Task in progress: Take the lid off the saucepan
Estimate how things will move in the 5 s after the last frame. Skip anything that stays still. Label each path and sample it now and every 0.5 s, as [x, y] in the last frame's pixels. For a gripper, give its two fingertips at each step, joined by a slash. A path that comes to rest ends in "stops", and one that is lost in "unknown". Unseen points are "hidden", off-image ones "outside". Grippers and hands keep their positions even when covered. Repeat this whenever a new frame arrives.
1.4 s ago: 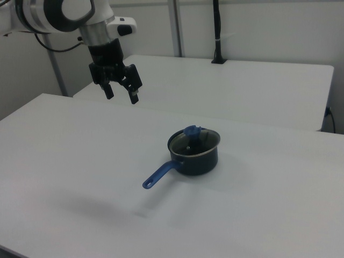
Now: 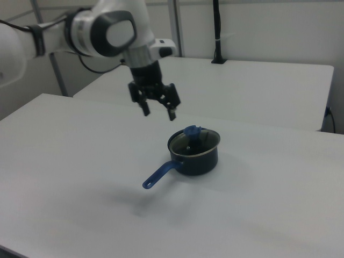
glass lid with blue knob: [195, 141] [195, 141] [195, 142] [195, 142] [195, 142] [194, 137] [156, 145] [108, 157] [99, 168] [104, 174] [109, 175]
gripper: [171, 118]/[148, 115] [195, 126]/[179, 117] [200, 131]/[186, 121] [201, 135]/[187, 126] [200, 136]/[189, 131] [201, 133]/[190, 128] [158, 114]/[146, 109] [106, 144]/[91, 140] [106, 160]/[90, 157] [113, 167]/[99, 163] [117, 155]/[99, 146]

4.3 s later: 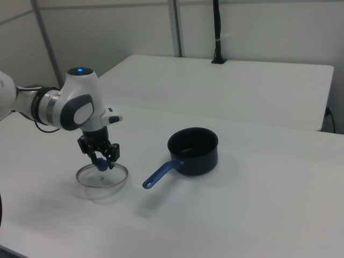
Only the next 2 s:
glass lid with blue knob: [102, 174] [108, 175] stops
gripper: [110, 167]/[95, 163] [115, 165]/[100, 158] [112, 122]/[94, 113] [130, 106]/[111, 97] [138, 104]/[113, 99]

